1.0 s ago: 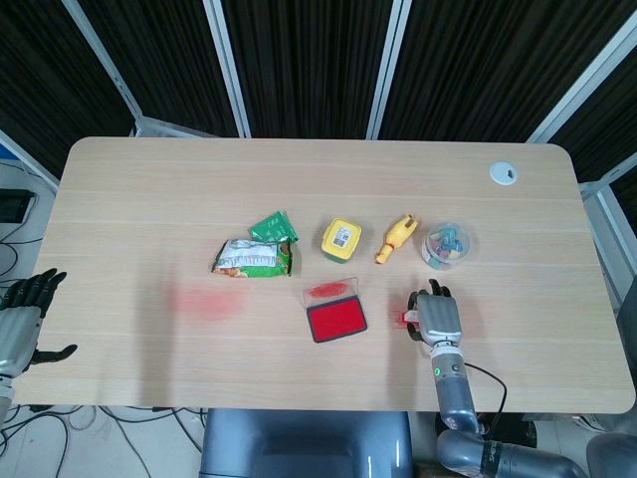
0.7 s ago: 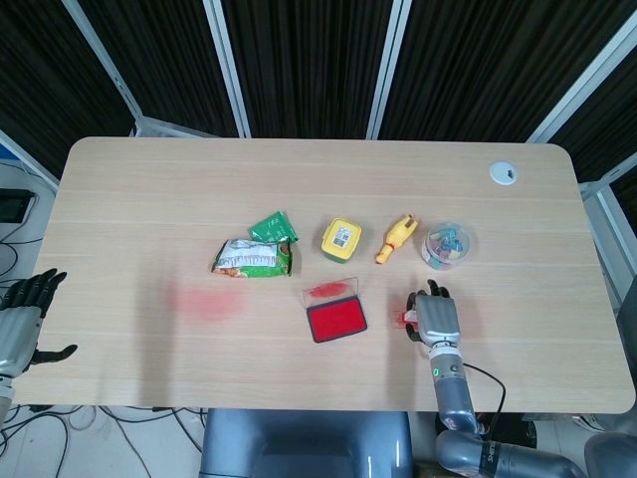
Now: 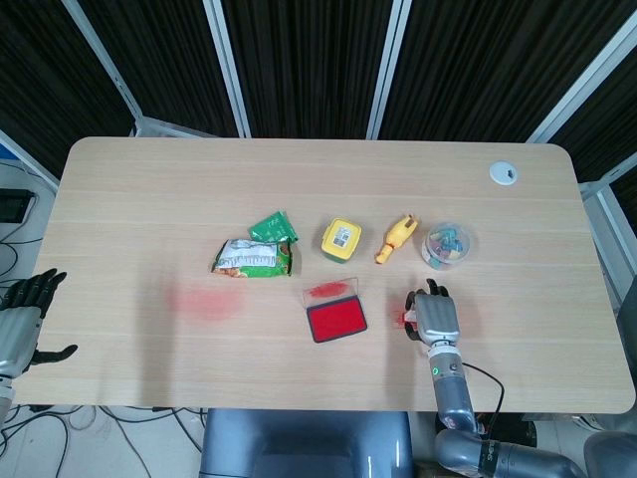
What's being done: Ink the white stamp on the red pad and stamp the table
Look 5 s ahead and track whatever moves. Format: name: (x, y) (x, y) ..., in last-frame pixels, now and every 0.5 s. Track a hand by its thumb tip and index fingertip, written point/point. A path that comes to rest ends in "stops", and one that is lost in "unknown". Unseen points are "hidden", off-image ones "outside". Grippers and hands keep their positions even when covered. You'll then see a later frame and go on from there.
white stamp: (410, 318) (411, 317) (410, 315) (386, 318) (358, 320) (346, 321) (340, 322) (338, 321) (336, 321) (337, 322) (345, 319)
right robot hand: (407, 323)/(408, 309) (412, 321)/(413, 308) (408, 319)/(410, 307) (386, 322)/(387, 310) (357, 325)/(358, 313) (346, 326)/(346, 313) (340, 327)/(340, 314) (338, 326)/(338, 313) (336, 325)/(336, 313) (337, 326)/(337, 314) (345, 324)/(345, 311)

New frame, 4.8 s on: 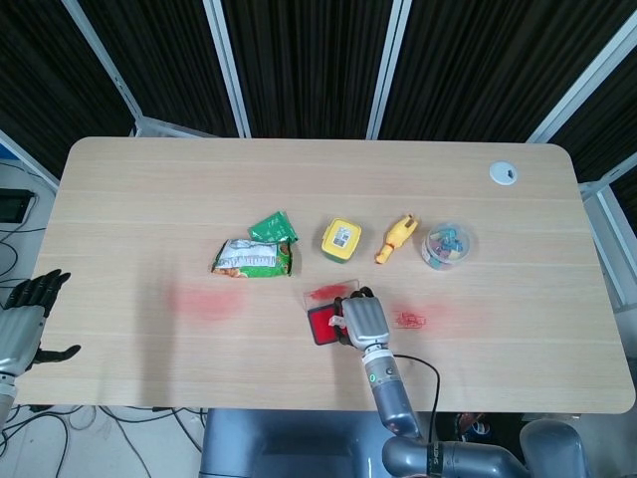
white stamp: (337, 322) (357, 314) (384, 313) (395, 313) (400, 313) (402, 315) (402, 316) (403, 317) (403, 318) (400, 314) (399, 314)
right robot hand: (337, 327)/(337, 314) (356, 319)/(357, 307) (383, 318)/(385, 305) (395, 318)/(397, 305) (399, 318)/(401, 306) (401, 319)/(403, 307) (402, 320)/(404, 308) (402, 321)/(404, 309) (401, 322)/(403, 311) (399, 318)/(400, 307) (400, 319)/(400, 305)

